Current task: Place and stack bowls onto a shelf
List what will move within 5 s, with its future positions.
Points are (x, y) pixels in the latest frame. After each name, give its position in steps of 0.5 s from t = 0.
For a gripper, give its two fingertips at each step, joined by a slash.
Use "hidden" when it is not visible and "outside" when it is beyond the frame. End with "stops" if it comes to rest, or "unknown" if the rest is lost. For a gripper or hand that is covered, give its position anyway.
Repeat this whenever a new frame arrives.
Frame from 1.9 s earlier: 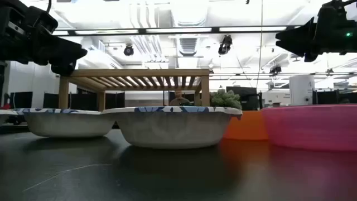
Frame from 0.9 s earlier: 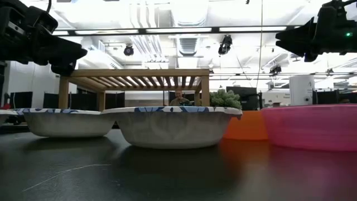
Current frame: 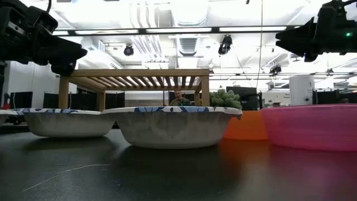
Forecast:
left gripper: (86, 52)/(81, 46) (86, 52)/(81, 46) (87, 48)/(81, 41) (85, 24)/(79, 16) outside outside outside (96, 16)/(95, 11) (96, 21)/(96, 15) stops
right gripper: (276, 43)/(276, 36) (276, 43)/(276, 36) (276, 41)/(276, 32) (274, 32)/(273, 22) (256, 27)/(254, 16) (227, 32)/(227, 20) (225, 60)/(222, 55) (234, 76)/(231, 71) (228, 84)/(226, 83) (229, 93)/(227, 91) (214, 96)/(216, 97)

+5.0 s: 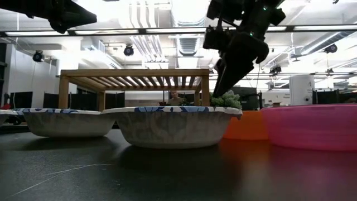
right gripper: (214, 96)/(216, 97) (215, 113)/(226, 116) (229, 123)/(237, 125) (230, 109)/(233, 111) (212, 64)/(214, 64) (202, 42)/(203, 41) (203, 53)/(204, 54) (216, 85)/(219, 86) (215, 93)/(221, 93) (216, 103)/(224, 104) (221, 116)/(228, 118)

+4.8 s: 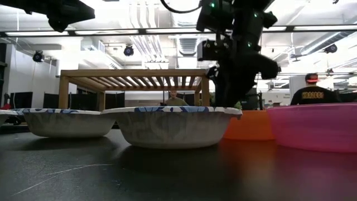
orange plastic bowl: (249, 125) (244, 125) (224, 101) (200, 71) (179, 50) (173, 64) (172, 65) (171, 66) (166, 67) stops
patterned paper bowl: (172, 127) (155, 127) (150, 127) stops
left gripper: (95, 16)/(94, 9) (95, 16)/(94, 9) (96, 17)/(95, 11) (97, 19)/(96, 12) (98, 20)/(97, 13) (98, 20)/(97, 13) (99, 22)/(99, 16) (102, 25)/(102, 19) (102, 25)/(102, 19) (90, 40)/(100, 19) (75, 60)/(96, 21)
right gripper: (218, 112)/(226, 114) (227, 121)/(231, 123) (216, 99)/(219, 100) (201, 68)/(203, 69) (187, 48)/(190, 49) (184, 64)/(188, 67) (187, 63)/(191, 66) (191, 63)/(193, 64) (185, 66)/(187, 67) (195, 51)/(196, 51) (209, 31)/(209, 28)

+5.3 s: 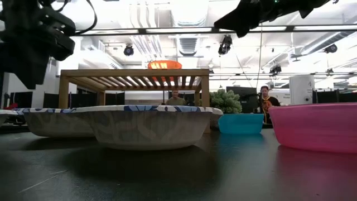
patterned paper bowl: (68, 123) (68, 123) (70, 123) (84, 95) (98, 67) (110, 46) (112, 55) (113, 64) (116, 64) stops
left gripper: (32, 89)/(42, 83) (41, 104)/(20, 99) (46, 119)/(27, 117) (64, 88)/(50, 86) (82, 56)/(74, 55) (97, 34)/(93, 33) (100, 45)/(95, 46) (103, 57)/(97, 58) (107, 57)/(99, 58) (109, 60)/(102, 61) (102, 62)/(98, 62)
right gripper: (214, 26)/(214, 23) (215, 26)/(215, 23) (215, 26)/(215, 23) (215, 26)/(215, 23) (215, 26)/(215, 23) (215, 26)/(215, 23) (216, 28)/(216, 25) (216, 30)/(216, 27) (218, 30)/(218, 28) stops

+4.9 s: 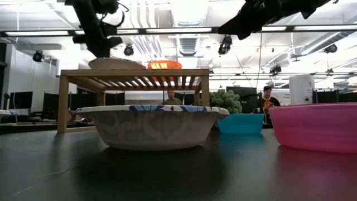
left gripper: (108, 60)/(104, 61) (78, 69)/(76, 69) (88, 67)/(86, 67) (103, 47)/(102, 46) (110, 25)/(111, 22) (95, 37)/(94, 35) (85, 50)/(83, 50) (96, 63)/(94, 63) (104, 46)/(103, 44) (112, 28)/(112, 25) (114, 22)/(115, 17)
right gripper: (218, 32)/(218, 29) (218, 32)/(218, 30) (218, 32)/(218, 30) (216, 35)/(216, 32) (213, 45)/(213, 42) (211, 60)/(210, 57) (210, 72)/(208, 69) (212, 72)/(211, 69) (226, 74)/(223, 71) (239, 75)/(235, 73) (239, 76)/(233, 69)

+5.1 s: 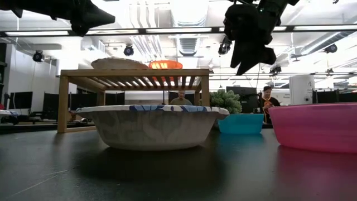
blue plastic bowl: (240, 123) (240, 123) (240, 123) (237, 91) (233, 58) (185, 25) (167, 42) (167, 61) (167, 64) stops
left gripper: (114, 22)/(115, 17) (114, 23)/(114, 18) (114, 25)/(114, 20) (114, 25)/(114, 20) (113, 25)/(114, 20) (113, 24)/(113, 20) (110, 24)/(111, 19) (109, 24)/(109, 19) (108, 24)/(109, 20) (108, 25)/(109, 21) (119, 3)/(119, 0)
right gripper: (238, 75)/(231, 68) (234, 103)/(231, 104) (237, 121)/(235, 122) (233, 87)/(231, 88) (229, 53)/(227, 55) (182, 20)/(180, 19) (163, 38)/(160, 37) (165, 48)/(161, 47) (163, 43)/(159, 42) (162, 28)/(158, 26) (189, 27)/(186, 25)

